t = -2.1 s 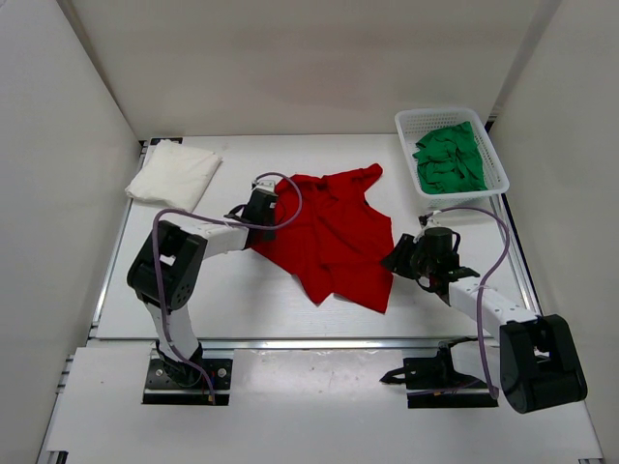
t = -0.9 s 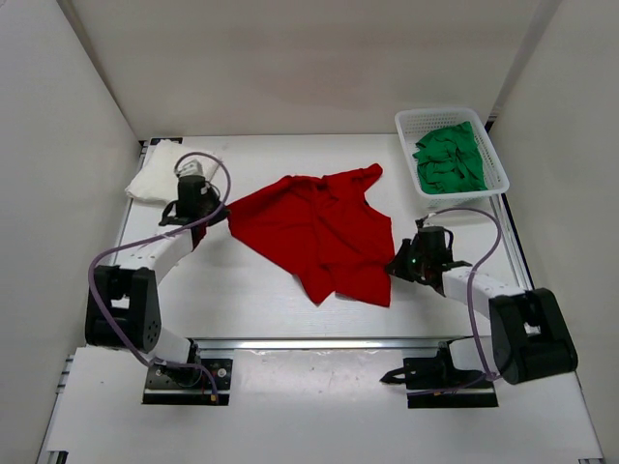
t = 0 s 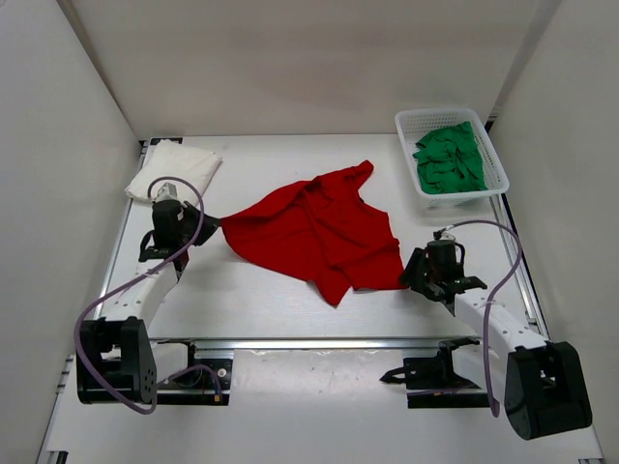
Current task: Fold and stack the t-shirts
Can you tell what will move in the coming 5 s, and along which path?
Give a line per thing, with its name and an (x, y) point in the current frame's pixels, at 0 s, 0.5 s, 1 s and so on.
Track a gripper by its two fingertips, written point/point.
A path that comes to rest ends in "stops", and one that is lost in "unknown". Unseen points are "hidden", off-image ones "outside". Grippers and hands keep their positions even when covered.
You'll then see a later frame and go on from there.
red t-shirt: (319, 233) (314, 227) (307, 231) (310, 233) (315, 234) (315, 234) (316, 234) (321, 218) (331, 183) (308, 195) (324, 97)
robot's left gripper: (219, 220)/(219, 220) (214, 189)/(214, 189) (204, 171)/(204, 171) (232, 177)/(243, 171) (246, 265)/(250, 264) (239, 301)/(248, 294) (248, 295)/(248, 295) (220, 178)/(220, 178) (161, 109)/(161, 109) (206, 130)/(206, 130) (161, 83)/(161, 83)
robot's right gripper: (400, 278)/(413, 283) (402, 228)/(405, 229) (430, 205)/(432, 206) (407, 257)/(410, 257) (394, 263)/(397, 264) (384, 267)/(386, 267) (381, 268)/(383, 268) (402, 215)/(405, 215) (472, 78)/(476, 79) (400, 104)/(403, 104) (442, 37)/(446, 37)

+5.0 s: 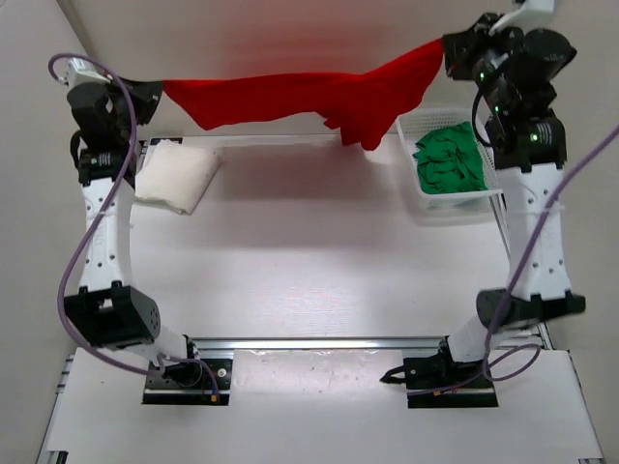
red t-shirt: (324, 95) (308, 190) (314, 230) (315, 223) (315, 218) (315, 218) (314, 217) (314, 216) (313, 218) (313, 222) (313, 226)
robot's left gripper: (161, 83)/(161, 83) (196, 232)/(196, 232) (192, 251)/(192, 251) (201, 234)/(201, 234) (202, 230)/(202, 229) (198, 230)/(204, 222) (208, 258)/(211, 253) (205, 250)/(205, 250) (204, 251)/(204, 251) (216, 237)/(220, 233) (246, 249)/(249, 246)
robot's right gripper: (442, 37)/(446, 38) (403, 258)/(406, 259) (400, 281)/(402, 282) (403, 249)/(406, 250) (397, 206)/(399, 207) (393, 225)/(396, 226) (409, 264)/(417, 268) (410, 265)/(412, 267) (411, 255)/(414, 257) (399, 243)/(402, 245) (378, 264)/(380, 265)

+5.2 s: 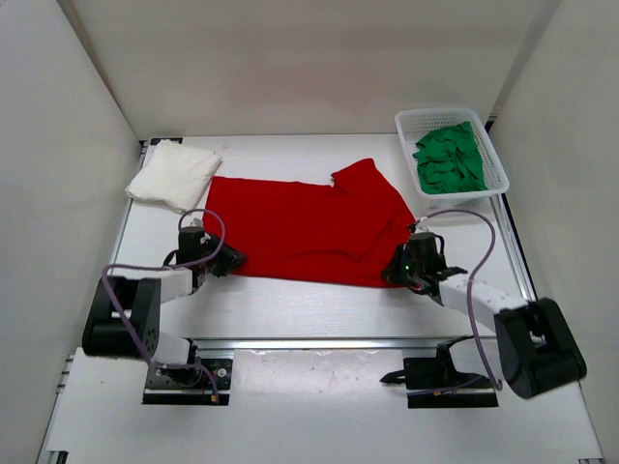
red t-shirt: (313, 227) (313, 236) (312, 242) (312, 242) (312, 242) (313, 243) (315, 250) stops
robot's left gripper: (242, 260)/(245, 256) (252, 259)/(258, 255) (280, 267)/(286, 265) (274, 275)/(280, 273) (271, 272)/(277, 270) (268, 274)/(274, 272) (269, 290)/(275, 288) (255, 239)/(261, 236) (253, 244)/(259, 241) (254, 248)/(260, 245) (246, 243)/(252, 239)
robot's right gripper: (382, 274)/(384, 275) (371, 271)/(379, 273) (356, 270)/(364, 271) (355, 265)/(358, 266) (335, 235)/(341, 236) (352, 261)/(355, 260) (368, 280)/(372, 280) (360, 186)/(366, 187) (353, 177)/(361, 177) (360, 166)/(369, 166) (359, 172)/(365, 172)

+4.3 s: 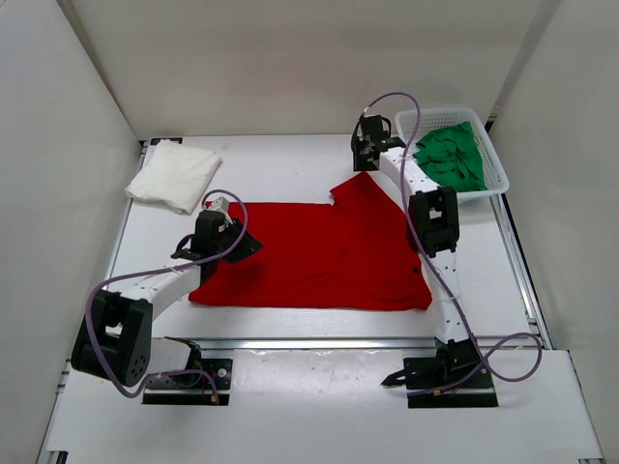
red t-shirt: (315, 252) (315, 252) (315, 252) (316, 250) (316, 251) (316, 251) (315, 253) (313, 255) (311, 257) (312, 262) (312, 268)
robot's left gripper: (254, 248)/(261, 245) (249, 244)/(255, 241) (233, 228)/(240, 223) (211, 210)/(220, 204) (202, 209)/(212, 203) (202, 207)/(211, 201) (206, 204)/(208, 202) (207, 202)/(207, 202) (205, 202)/(205, 202) (192, 215)/(192, 215) (189, 246)/(195, 240)
robot's right gripper: (358, 170)/(367, 169) (360, 171)/(367, 171) (359, 172)/(362, 172) (368, 158)/(370, 158) (369, 166)/(371, 166) (367, 164)/(370, 164) (367, 164)/(369, 164) (375, 175)/(377, 175) (397, 218)/(400, 218) (405, 245)/(408, 246) (408, 278)/(411, 279)

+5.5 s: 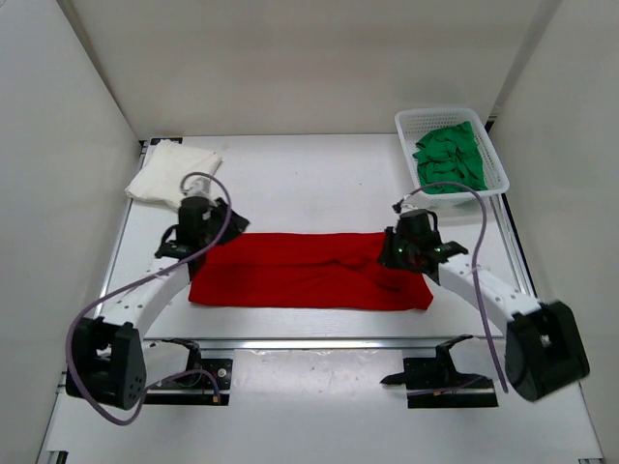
robot's left gripper: (239, 225)/(246, 221) (273, 258)/(280, 256) (277, 255)/(284, 253) (286, 254)/(292, 252) (286, 261)/(292, 259) (287, 262)/(293, 260) (284, 259)/(291, 257) (285, 245)/(291, 242) (269, 245)/(274, 241) (255, 248)/(259, 243) (270, 247)/(276, 242)
robot's right gripper: (378, 260)/(381, 260) (360, 254)/(363, 254) (356, 283)/(358, 283) (343, 279)/(347, 278) (346, 286)/(354, 284) (344, 281)/(346, 280) (335, 291)/(340, 288) (396, 237)/(400, 239) (407, 235)/(410, 237) (413, 238)/(416, 240) (393, 229)/(396, 230)

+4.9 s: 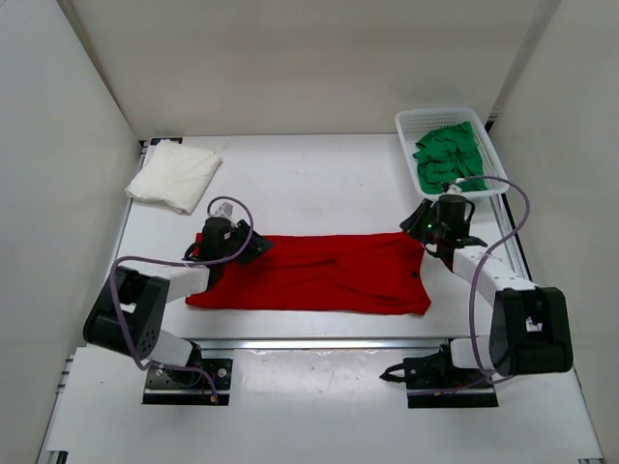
red t-shirt: (309, 273) (304, 259) (290, 237) (289, 235) (289, 229) (290, 225) (291, 223) (291, 223) (328, 235) (334, 237) (335, 238)
robot's left gripper: (267, 249)/(273, 244) (276, 253)/(284, 250) (270, 259)/(279, 256) (272, 264)/(281, 262) (277, 262)/(286, 261) (278, 261)/(287, 260) (263, 248)/(273, 246) (262, 252)/(272, 250) (276, 278)/(289, 279) (275, 306)/(289, 309) (289, 324)/(289, 324)
robot's right gripper: (401, 224)/(406, 227) (357, 229)/(359, 229) (329, 162)/(332, 163) (359, 189)/(362, 189) (372, 225)/(374, 226) (357, 165)/(360, 165) (306, 266)/(316, 265) (290, 261)/(292, 261) (363, 275)/(375, 278) (363, 320)/(374, 322) (366, 336)/(368, 337)

